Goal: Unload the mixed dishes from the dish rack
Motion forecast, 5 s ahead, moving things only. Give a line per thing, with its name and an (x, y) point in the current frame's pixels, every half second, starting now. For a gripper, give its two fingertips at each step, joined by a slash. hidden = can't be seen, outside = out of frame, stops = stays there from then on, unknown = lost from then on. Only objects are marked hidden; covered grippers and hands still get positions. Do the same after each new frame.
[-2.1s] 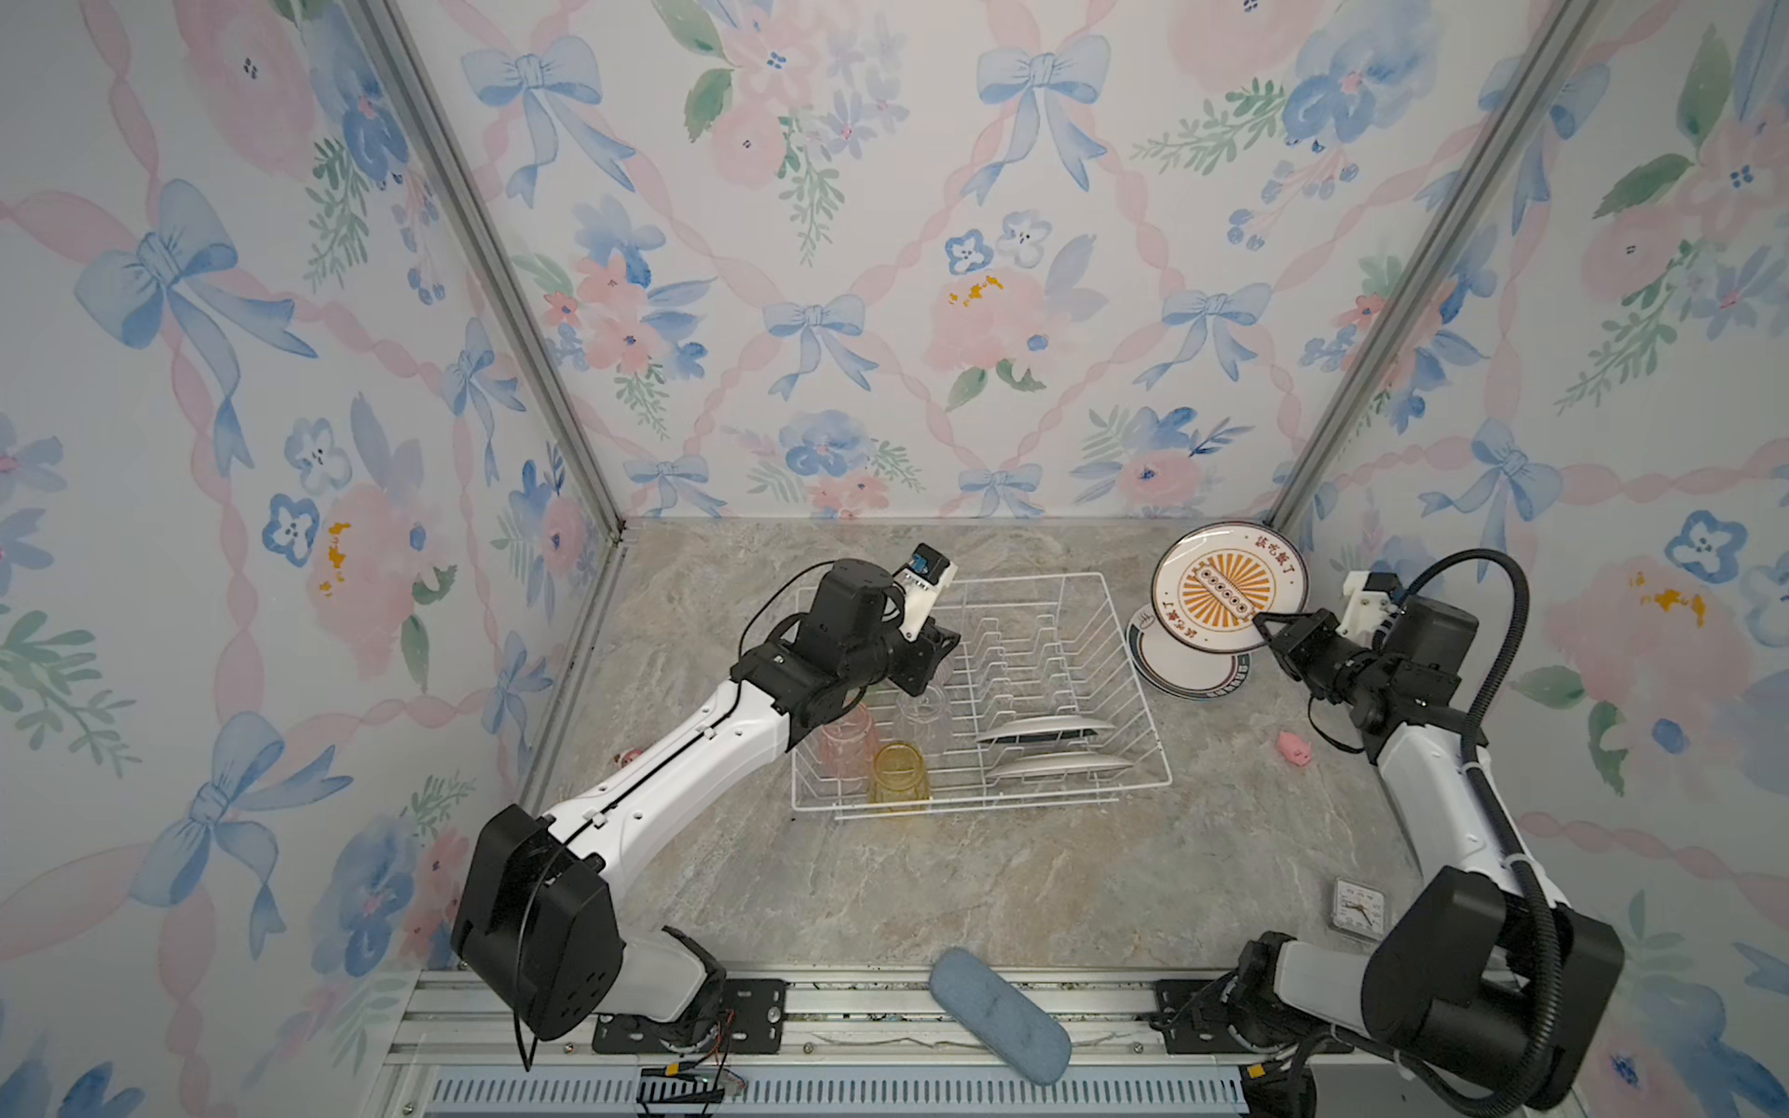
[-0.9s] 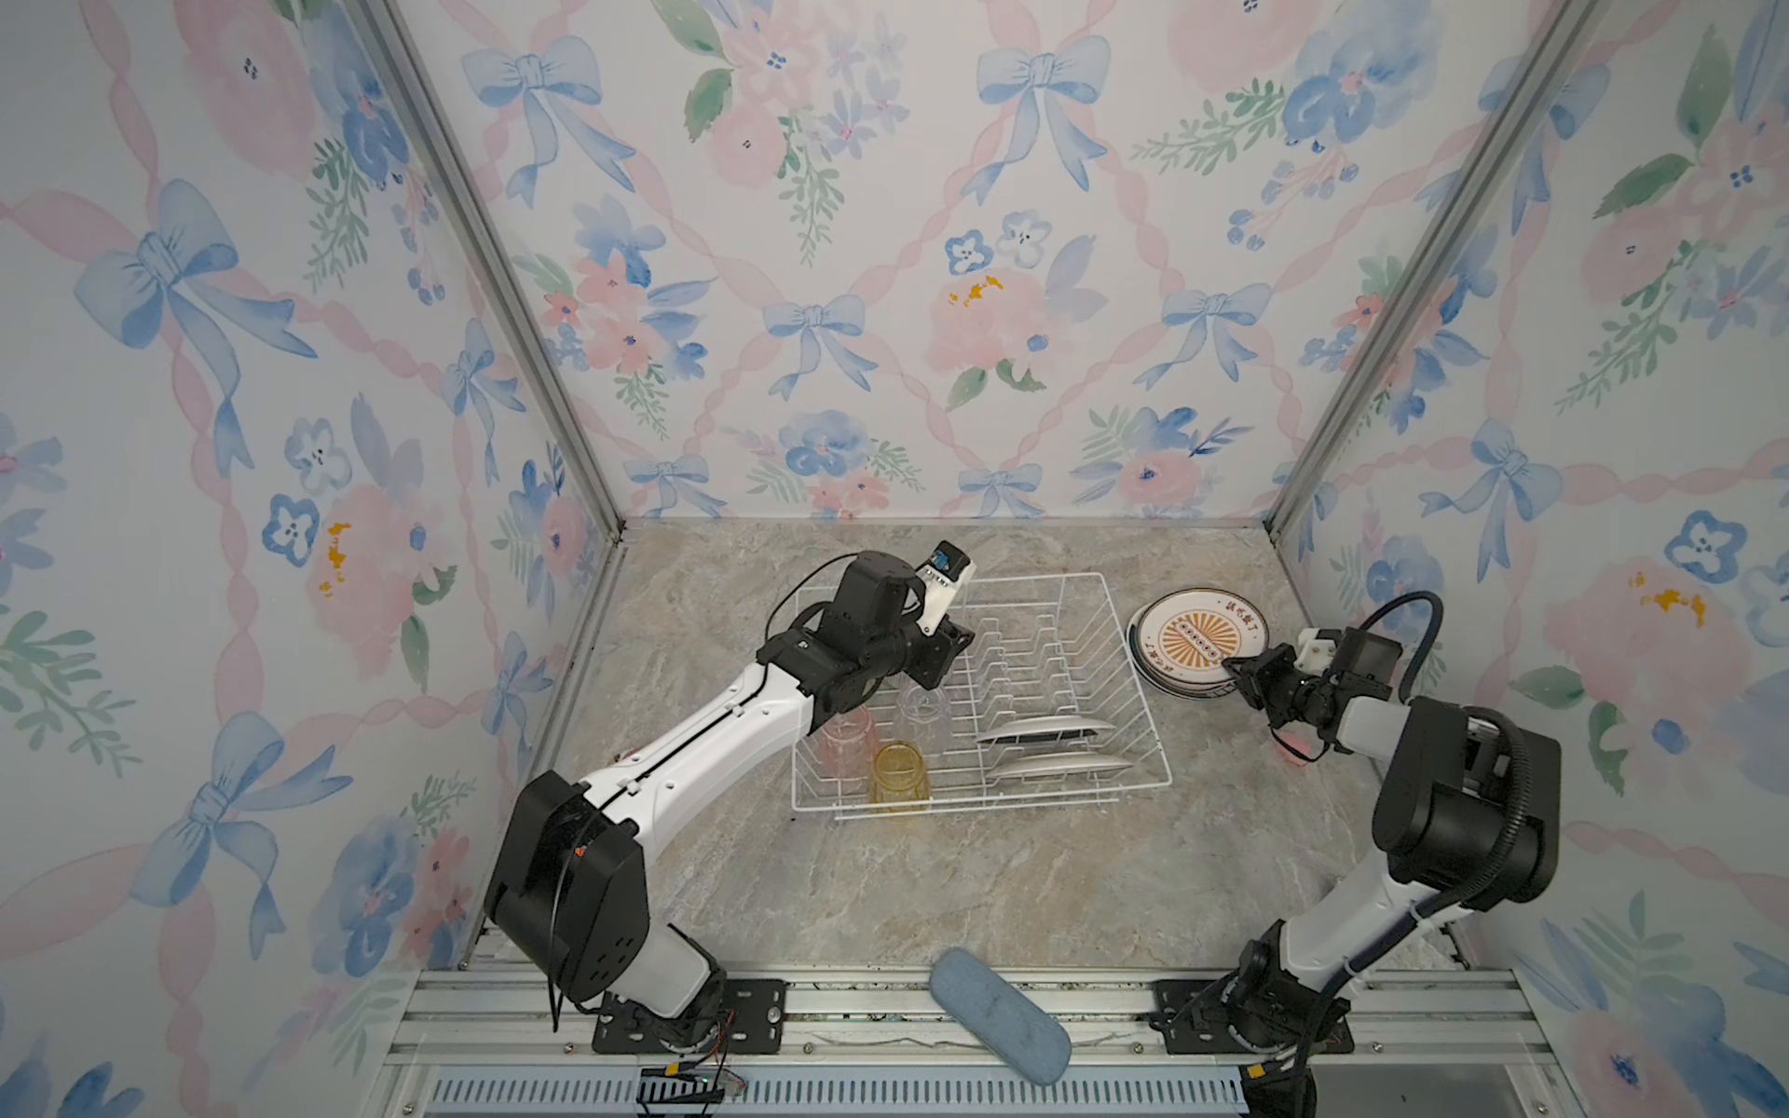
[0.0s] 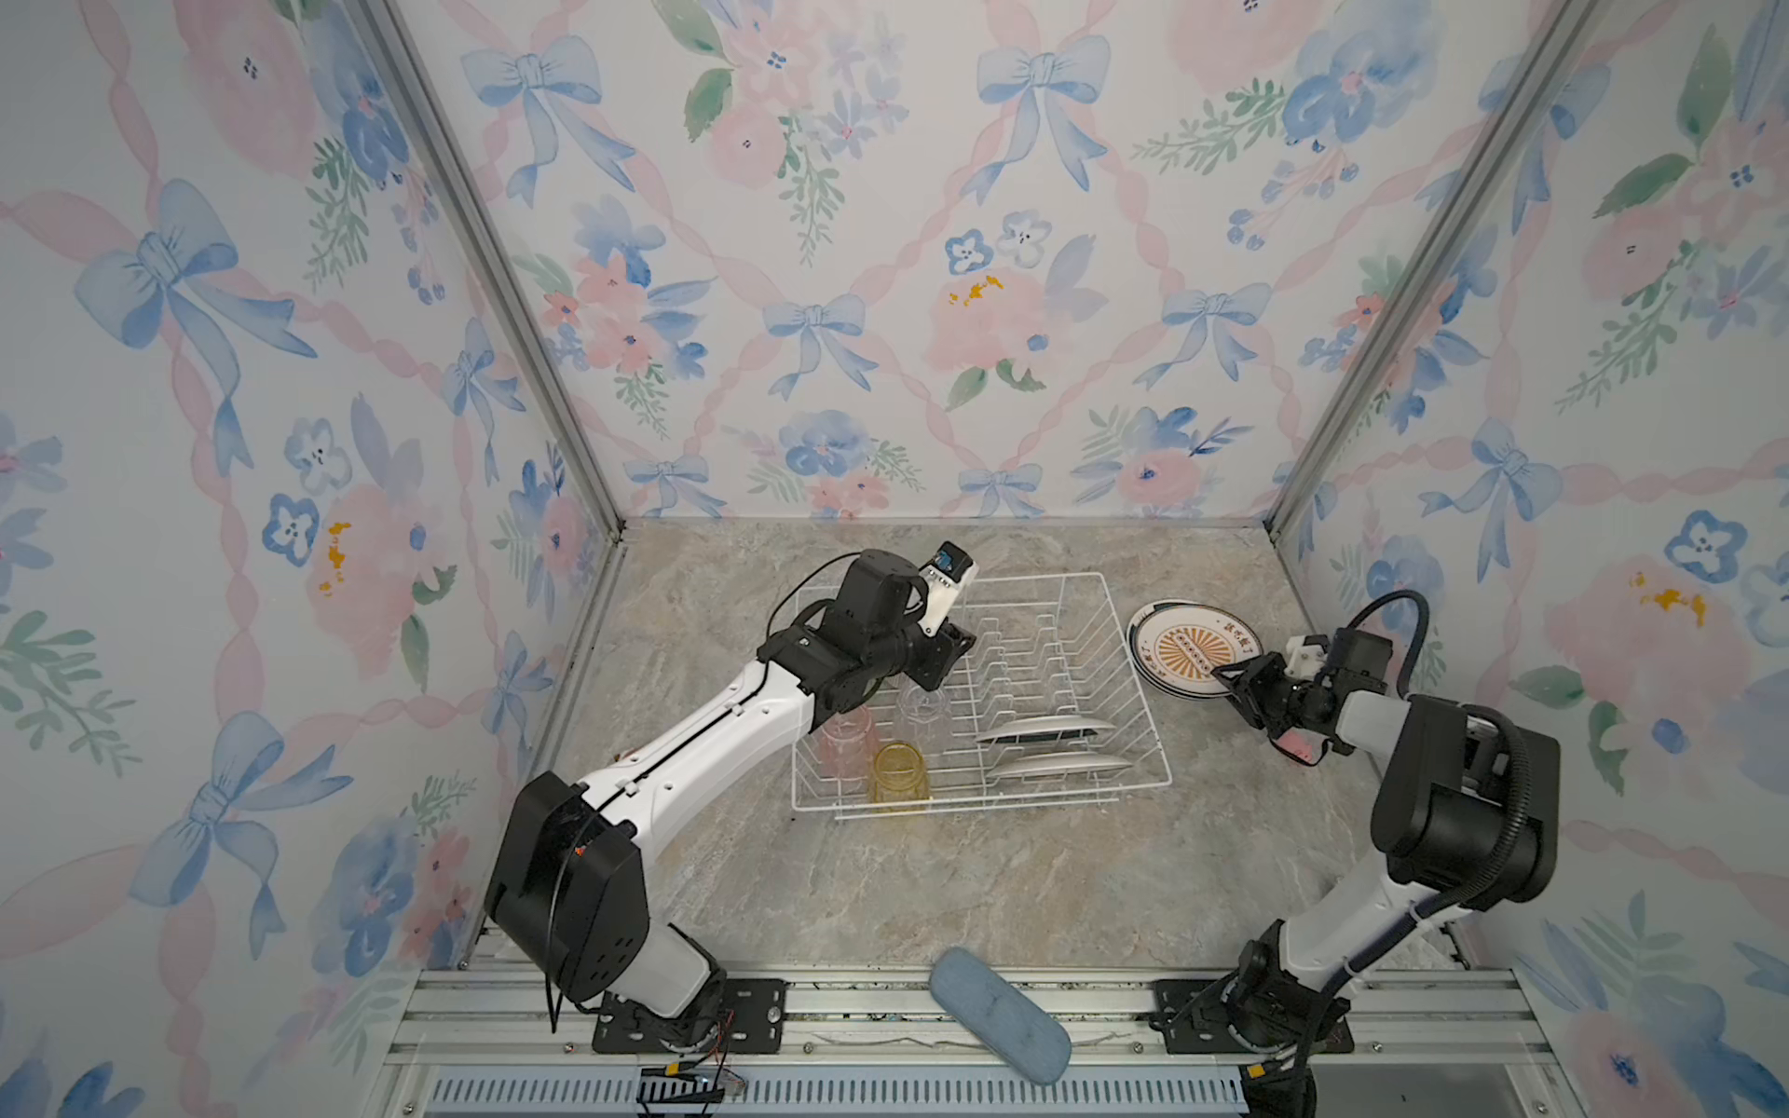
green and red rimmed plate: (1045, 732) (1045, 732) (1045, 732) (1045, 732) (1045, 732) (1045, 732) (1045, 732) (1045, 728) (1045, 723) (1045, 716) (1050, 681)
robot's left gripper: (949, 624)/(970, 640) (953, 631)/(974, 648) (967, 653)/(989, 676) (1019, 681)/(1039, 717) (1041, 703)/(1051, 726) (1047, 714)/(1057, 738) (1047, 708)/(1051, 723) (1048, 695)/(1050, 700) (1042, 685)/(1042, 686) (1038, 683)/(1039, 684) (1025, 653)/(1026, 653)
robot's right gripper: (1213, 671)/(1221, 688) (1204, 676)/(1222, 697) (1215, 674)/(1239, 697) (1192, 652)/(1225, 670) stops

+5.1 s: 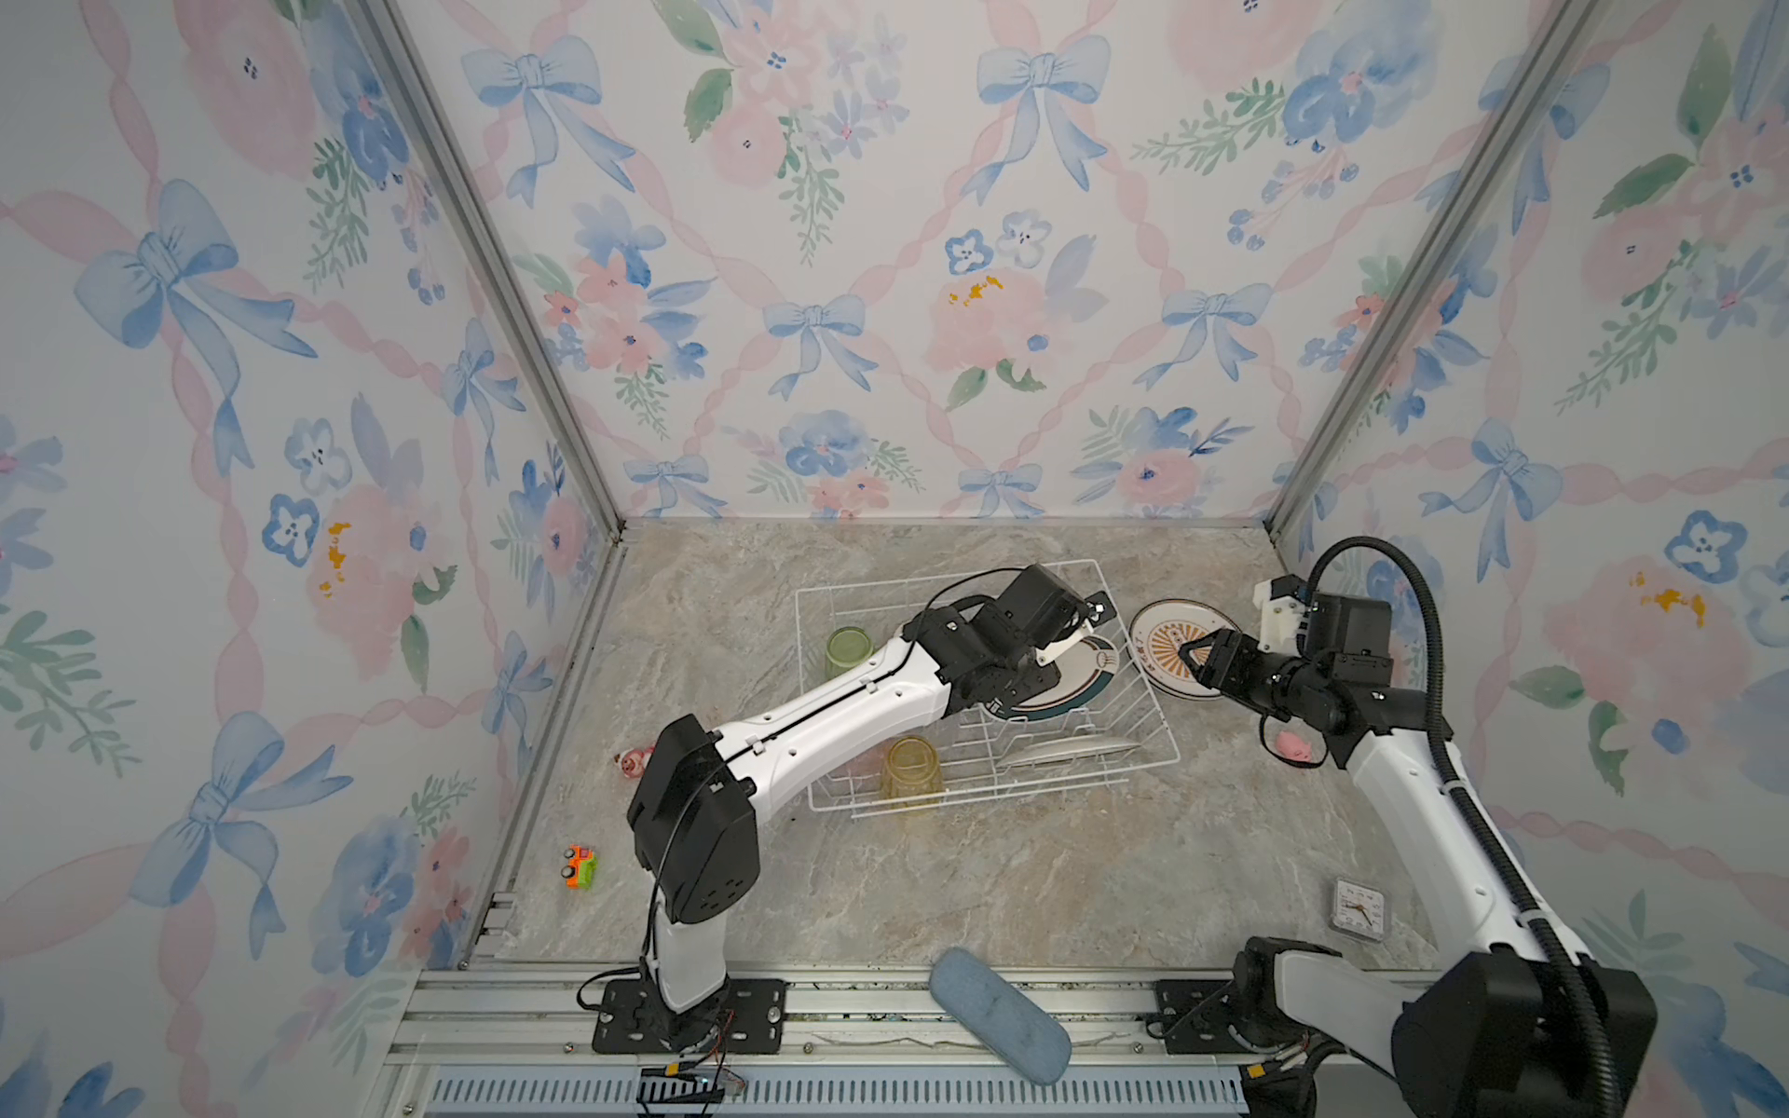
green and red rimmed plate: (1051, 674) (1041, 632) (1032, 627) (1035, 638) (1037, 640) (1045, 635) (1117, 609) (1205, 612) (1221, 632) (1210, 641) (1206, 645)
robot's left gripper: (1026, 645)/(1026, 646) (1015, 608)/(1016, 608) (984, 578)/(985, 579) (992, 595)/(992, 595) (990, 589)/(991, 589) (972, 592)/(983, 599) (976, 614)/(993, 629) (1000, 667)/(1017, 688) (1006, 681)/(1021, 702) stops
robot's right gripper: (1182, 650)/(1213, 666) (1174, 641)/(1202, 654) (1126, 636)/(1142, 641) (1094, 639)/(1108, 642) (1083, 637)/(1085, 637) (1084, 639)/(1085, 639) (1161, 617)/(1162, 618) (1265, 629)/(1266, 632) (1251, 655)/(1252, 658) (1241, 660)/(1242, 662) (1233, 662)/(1234, 667)

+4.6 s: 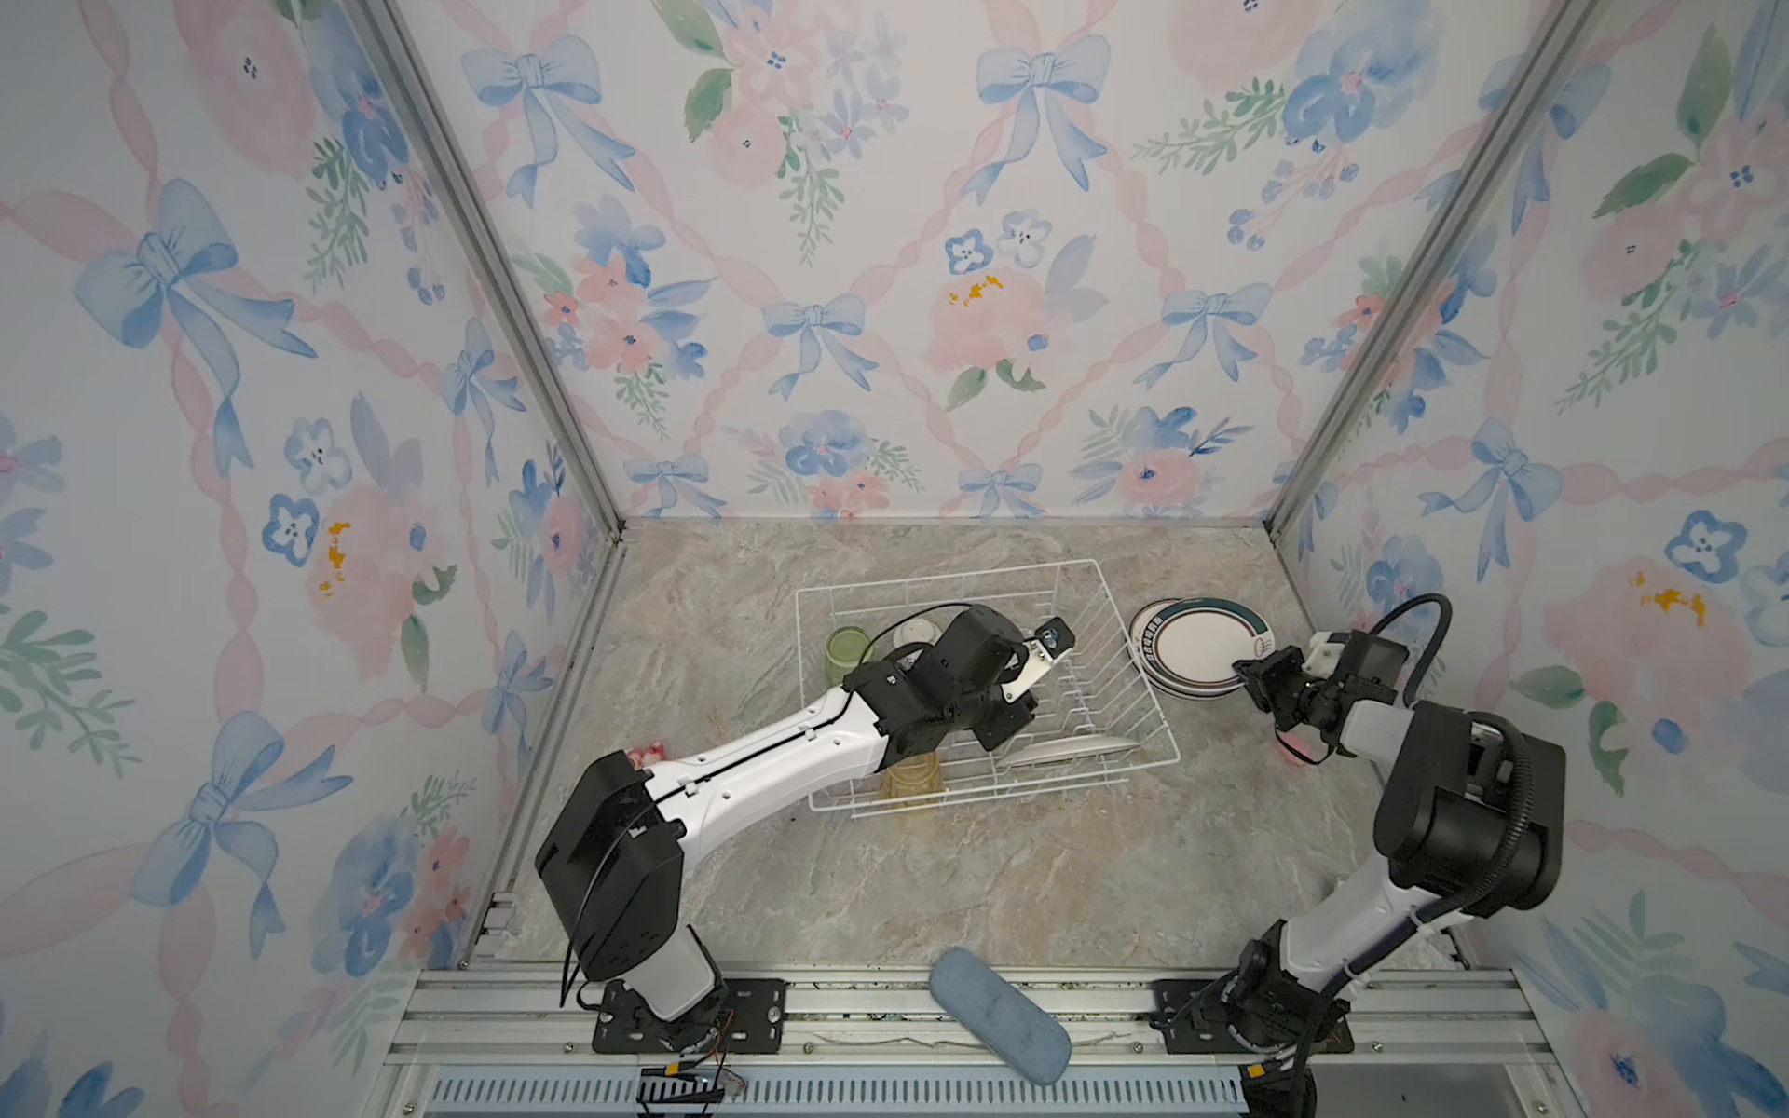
robot's left gripper: (1015, 677)/(1031, 700) (1015, 679)/(1031, 702) (1015, 679)/(1031, 702) (1011, 683)/(1028, 707) (1006, 687)/(1024, 712) (1022, 708)/(1038, 736) (1077, 727)/(1089, 761) (1078, 721)/(1089, 752) (1077, 721)/(1081, 736) (1073, 711)/(1074, 712) (1064, 704)/(1064, 705)
robot's right gripper: (1236, 665)/(1238, 667) (1231, 663)/(1234, 671) (1221, 667)/(1230, 683) (1216, 666)/(1232, 686) (1215, 672)/(1236, 696) (1228, 657)/(1254, 681) (1194, 650)/(1227, 669) (1194, 649)/(1229, 666) (1187, 650)/(1222, 665) stops

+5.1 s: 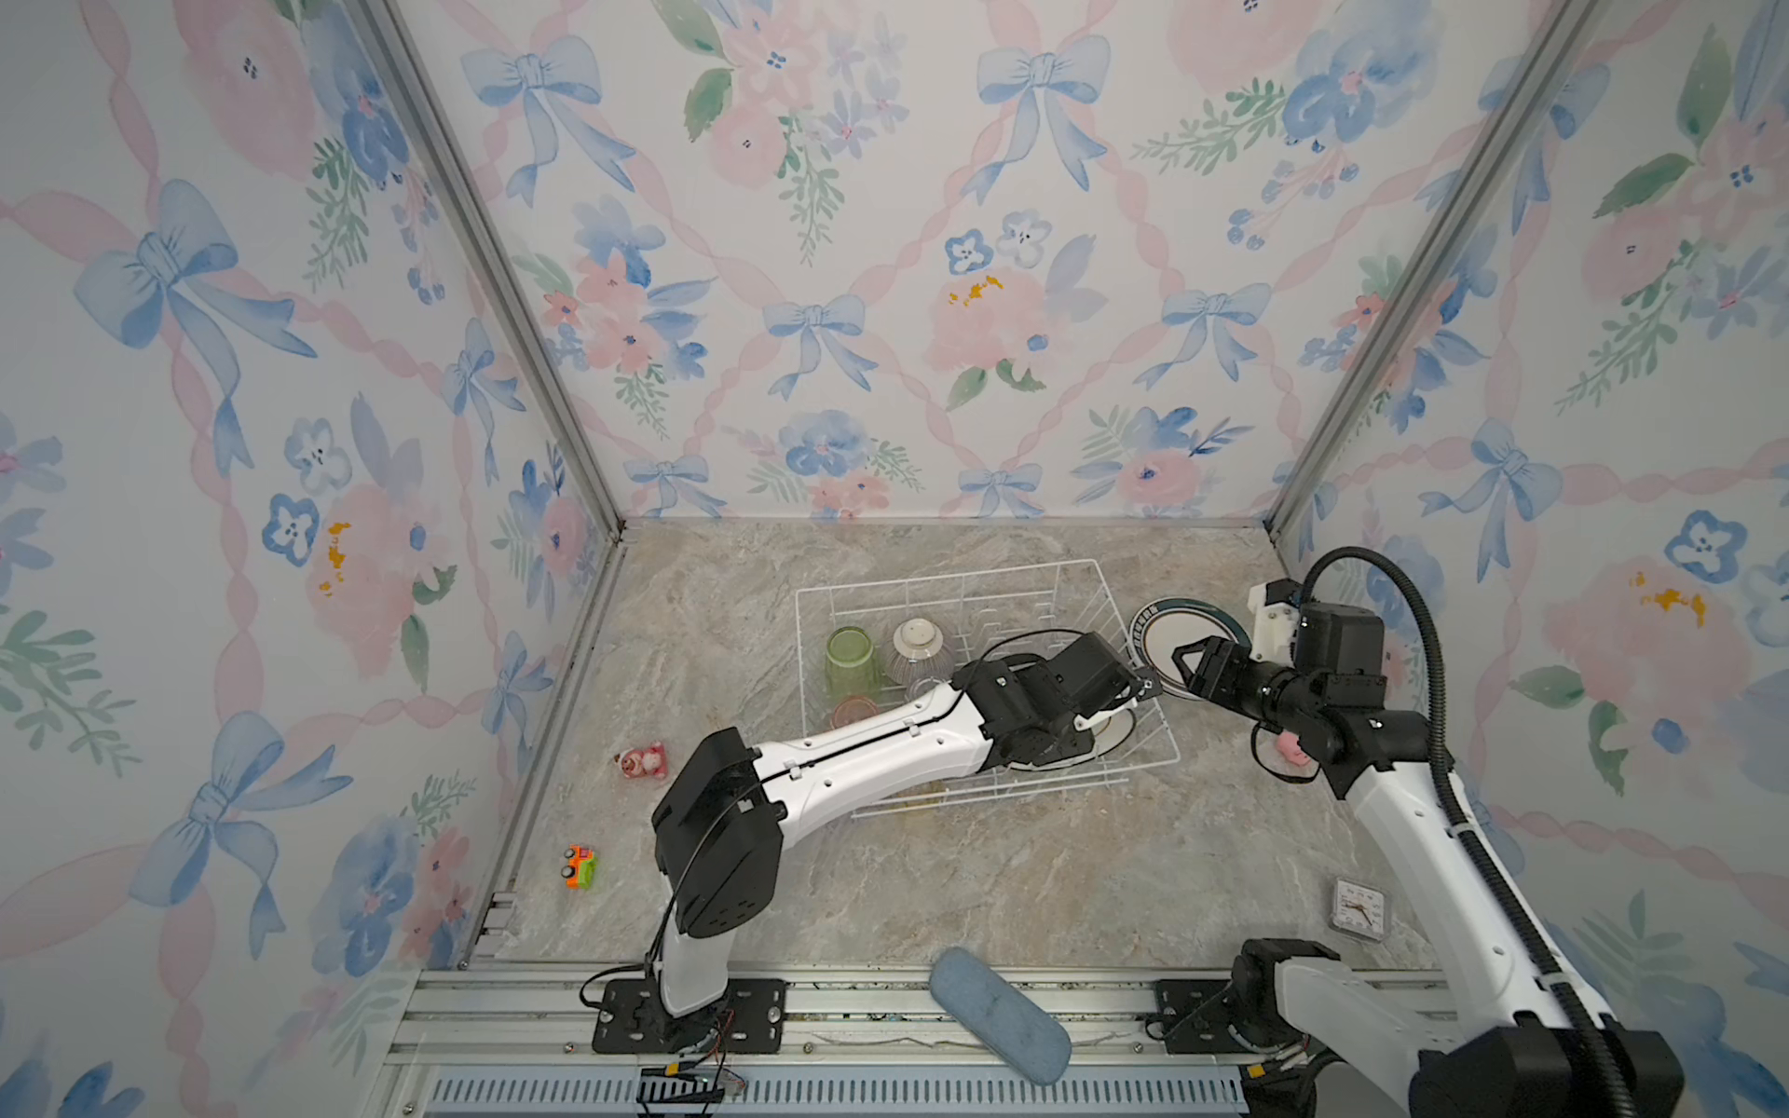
white plate with thin dark rim: (1068, 729) (1059, 702) (1040, 664) (1021, 651) (1033, 647) (1040, 648) (1033, 648) (1075, 624) (1204, 614) (1221, 628) (1206, 638)
robot's left gripper: (1060, 701)/(1060, 702) (1044, 663)/(1045, 664) (1023, 619)/(1023, 619) (979, 612)/(980, 612) (982, 607)/(983, 608) (988, 606)/(988, 607) (975, 605)/(978, 606) (934, 605)/(957, 618) (825, 649)/(856, 656) stops
robot's right gripper: (1174, 654)/(1210, 668) (1165, 655)/(1200, 669) (1161, 650)/(1195, 661) (1122, 655)/(1144, 661) (1085, 663)/(1101, 668) (1075, 660)/(1084, 663) (1076, 661)/(1077, 661) (1104, 651)/(1106, 652) (1256, 634)/(1258, 636) (1245, 657)/(1246, 660) (1227, 668)/(1228, 671)

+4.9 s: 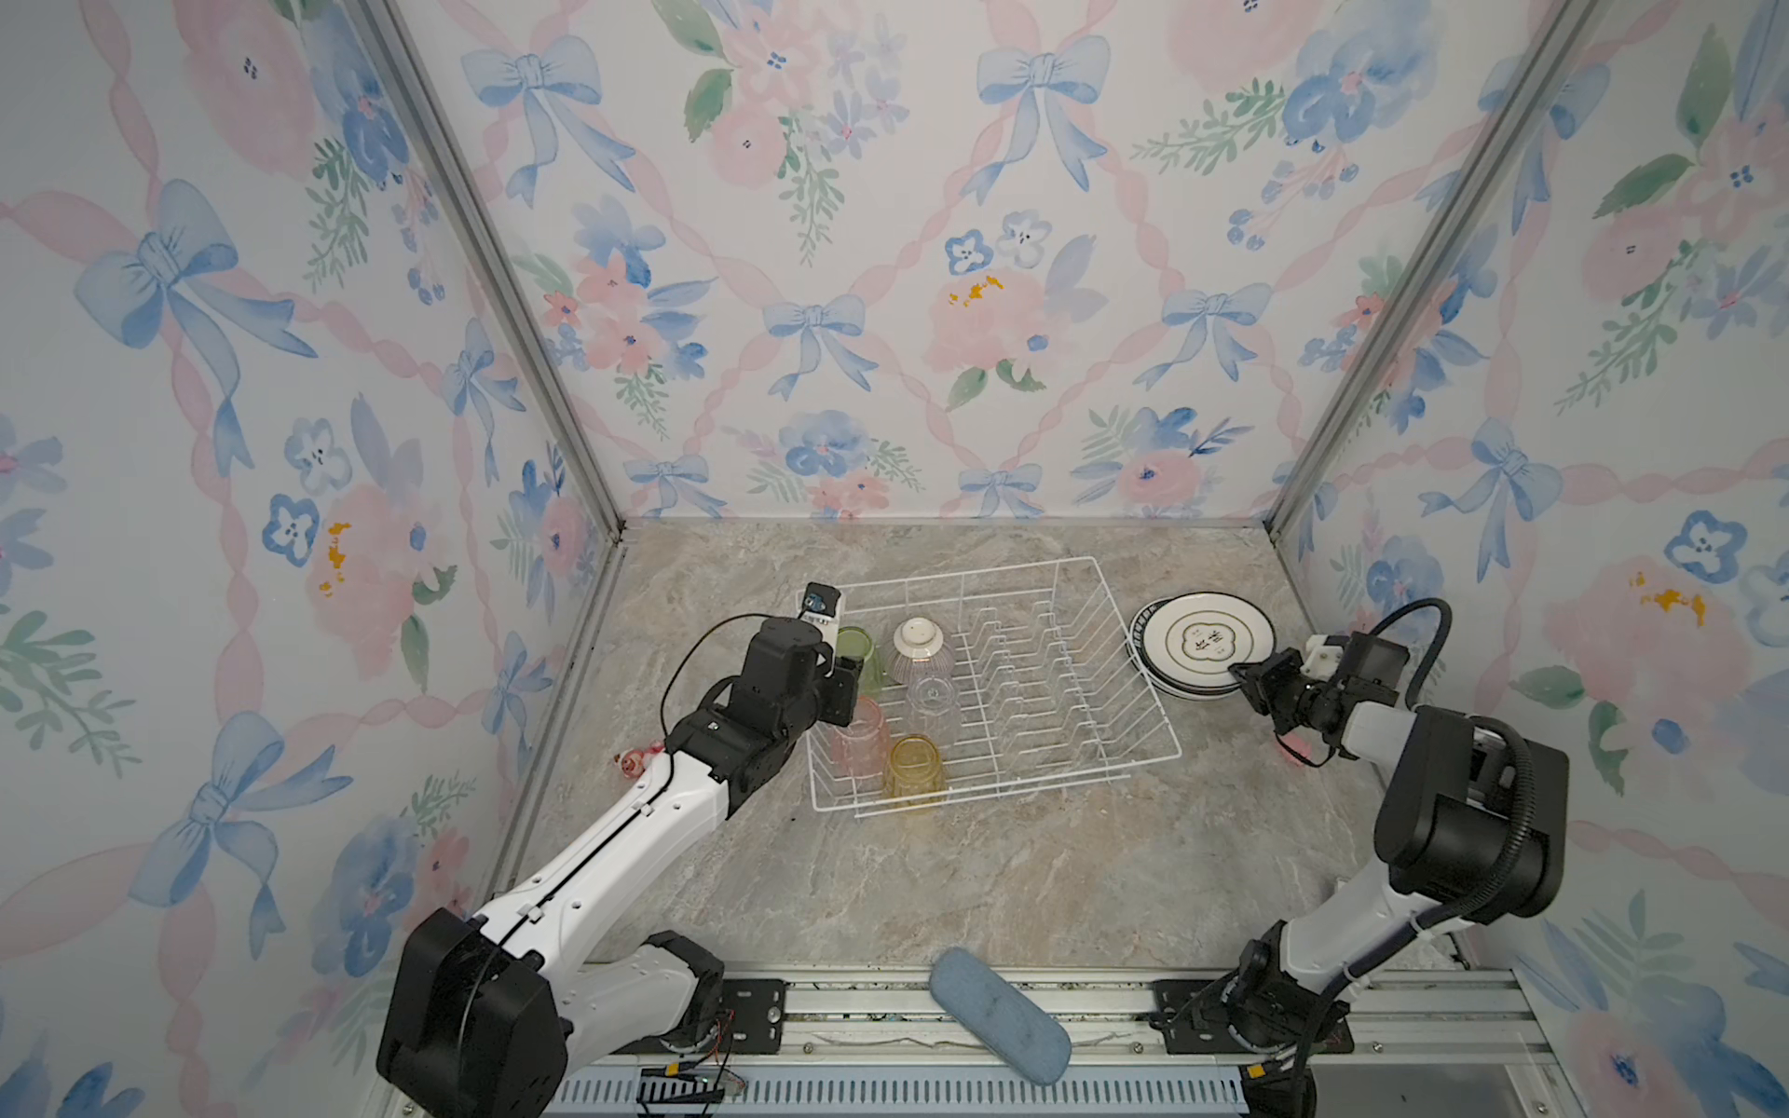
robot's left gripper: (827, 655)/(857, 663) (826, 656)/(857, 664) (828, 656)/(860, 664) (839, 659)/(869, 669) (903, 672)/(941, 698) (903, 665)/(962, 707) (899, 672)/(955, 710) (904, 678)/(958, 714) (916, 686)/(955, 710) (916, 686)/(951, 706) (920, 661)/(957, 680)
robot's right gripper: (1231, 667)/(1232, 670) (1218, 670)/(1223, 680) (1217, 670)/(1233, 689) (1219, 680)/(1242, 702) (1183, 649)/(1221, 663) (1135, 662)/(1174, 670) (1134, 660)/(1173, 668) (1128, 660)/(1166, 668) (1123, 662)/(1162, 669) (1115, 664)/(1151, 671) (1069, 674)/(1090, 678)

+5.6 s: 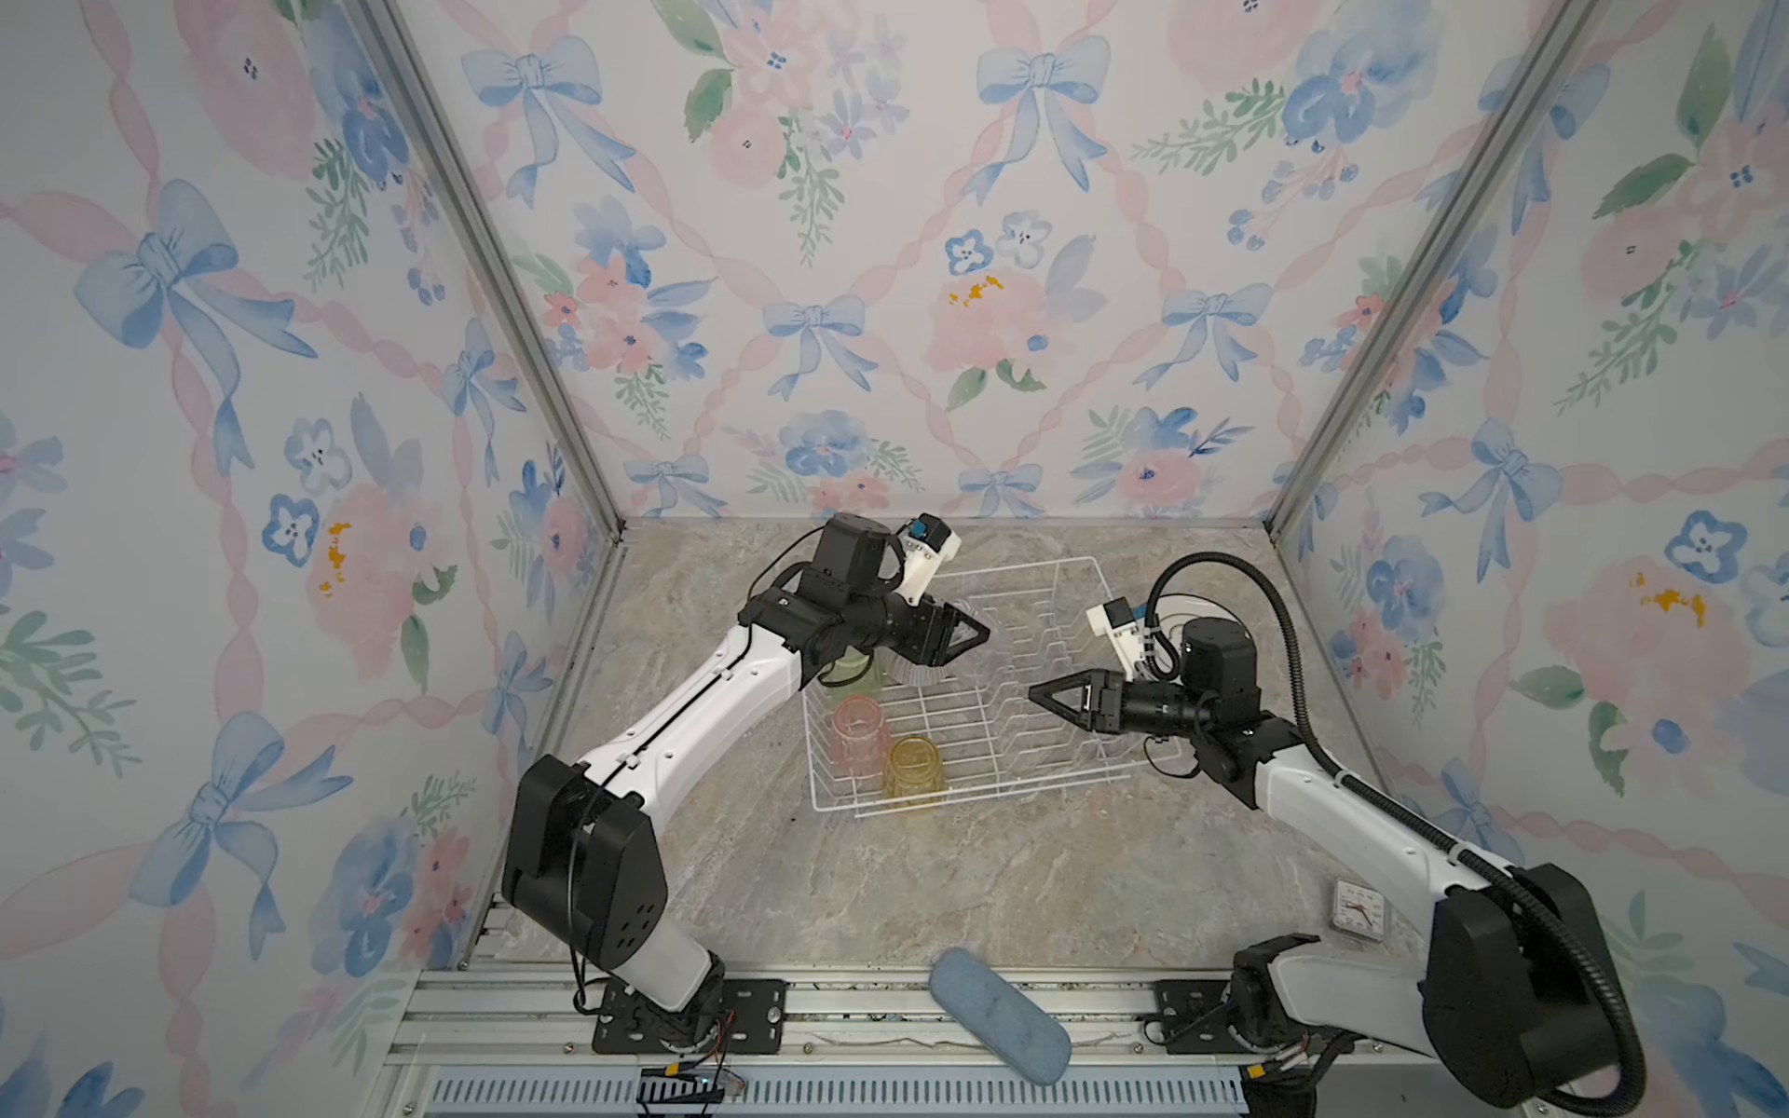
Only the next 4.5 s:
clear glass cup: (970, 637) (978, 635) (981, 631) (984, 629) (989, 633) (1018, 651) (1113, 707) hidden hidden hidden
robot's left gripper: (946, 616)/(980, 632) (960, 623)/(986, 635) (967, 622)/(989, 632) (965, 619)/(986, 628) (960, 621)/(980, 631) (909, 598)/(947, 617) (870, 623)/(916, 643) (848, 642)/(895, 660) (849, 660)/(897, 679) (851, 667)/(901, 688)
robot's right gripper: (1030, 693)/(1039, 694) (1019, 665)/(1024, 667) (993, 660)/(994, 662) (993, 655)/(992, 655) (993, 655)/(992, 655) (1023, 645)/(1023, 645) (1128, 729)/(1130, 728) (1163, 841)/(1166, 840) (1132, 865)/(1135, 864) (1118, 854)/(1122, 853)

